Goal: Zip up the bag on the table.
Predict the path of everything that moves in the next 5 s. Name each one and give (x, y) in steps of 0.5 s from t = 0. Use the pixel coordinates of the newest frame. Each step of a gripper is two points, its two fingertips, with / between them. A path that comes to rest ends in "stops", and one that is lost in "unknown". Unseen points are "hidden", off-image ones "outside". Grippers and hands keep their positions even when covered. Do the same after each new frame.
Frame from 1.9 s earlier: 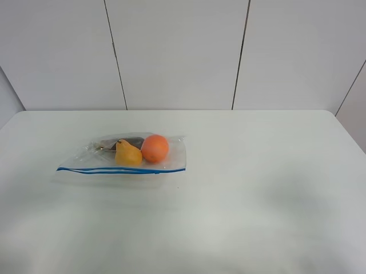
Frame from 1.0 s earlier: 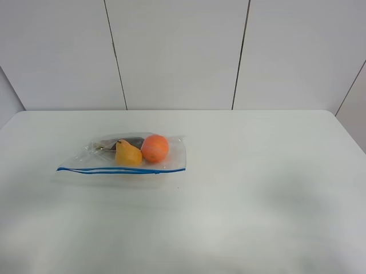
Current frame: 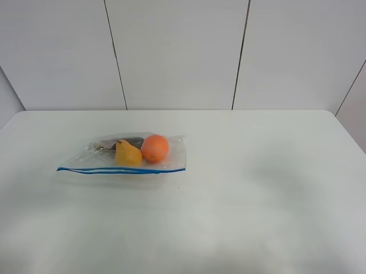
left gripper: outside outside outside outside outside outside outside (25, 168)/(24, 176) (71, 173)/(77, 182) (90, 163)/(107, 203) (119, 169)/(139, 210)
right gripper: outside (237, 156)/(257, 170) (218, 157)/(235, 172) (186, 160)/(200, 175) (170, 166)/(178, 174) (172, 169)/(174, 173) stops

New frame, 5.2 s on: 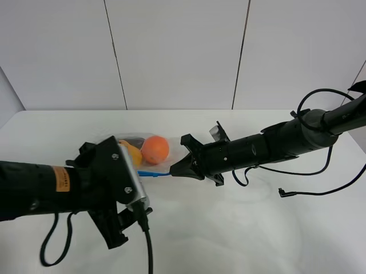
left gripper: (133, 176)/(152, 210) (153, 179)/(174, 204) (153, 178)/(167, 199) (150, 173)/(158, 185) (152, 175)/(154, 177) (152, 175)/(153, 177) (145, 171)/(147, 173) (114, 160)/(116, 162) (80, 159)/(82, 161) (64, 164)/(66, 166) (61, 164)/(63, 167)

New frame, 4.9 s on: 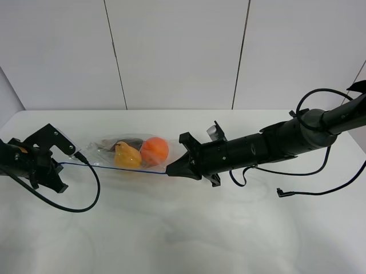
left gripper: (61, 164)/(63, 167) (61, 164)/(63, 167) (64, 162)/(63, 166) (57, 152)/(56, 159) (34, 134)/(35, 141) (17, 122)/(18, 130) outside outside outside outside outside
right gripper: (166, 170)/(168, 174) (167, 170)/(168, 173) (169, 171)/(171, 174) (171, 173)/(172, 176) (171, 175)/(173, 178) (172, 176)/(173, 179) (172, 177)/(174, 180) (174, 178)/(176, 181) (175, 178)/(177, 182) (173, 176)/(179, 183) (168, 173)/(184, 184)

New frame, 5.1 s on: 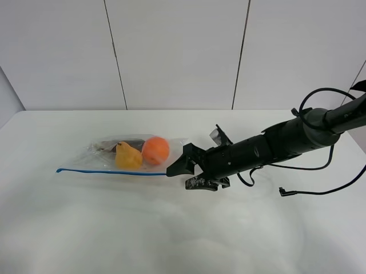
right gripper: (167, 172)/(185, 185) (182, 152)/(206, 157) (257, 131)/(286, 131) (295, 118)/(329, 117) (328, 98)/(359, 98) outside outside outside outside outside outside

